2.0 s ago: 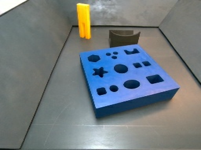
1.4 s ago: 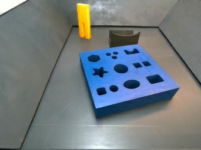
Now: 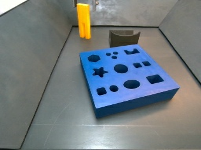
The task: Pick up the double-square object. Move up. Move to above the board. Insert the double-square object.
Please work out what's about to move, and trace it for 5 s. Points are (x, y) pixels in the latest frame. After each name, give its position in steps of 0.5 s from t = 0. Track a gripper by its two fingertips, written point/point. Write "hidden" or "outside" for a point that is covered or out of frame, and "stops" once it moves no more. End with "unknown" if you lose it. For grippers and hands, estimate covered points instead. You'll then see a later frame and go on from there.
yellow double-square peg: (84, 21) (84, 21) (84, 21) (83, 19) (83, 16) (82, 11) (77, 3) (75, 0) (75, 0) (80, 0) (89, 0)
gripper: (94, 11)/(77, 8) (93, 15)/(77, 11) (89, 14)/(81, 12) (89, 14)/(81, 13) (88, 11)/(81, 10) (88, 1)/(79, 0) outside outside outside outside outside

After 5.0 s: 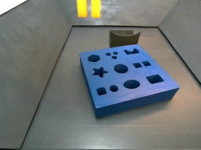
yellow double-square peg: (89, 0) (96, 0) (105, 0) (112, 0) (120, 0) (128, 9) (136, 18) (143, 21) (149, 25) (153, 32) (155, 36)
gripper: outside outside outside outside outside outside outside (153, 2)/(139, 4) (160, 5)/(146, 7) (162, 16)/(149, 19) (161, 22)/(149, 25)

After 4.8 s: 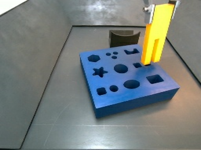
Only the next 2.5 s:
yellow double-square peg: (156, 36) (153, 37) (150, 39) (148, 42) (148, 49) (146, 55)
gripper: (165, 20)/(153, 23) (158, 23)/(146, 25) (156, 26)/(144, 28) (157, 29)/(145, 31) (155, 38)/(144, 40) (154, 44)/(142, 47)

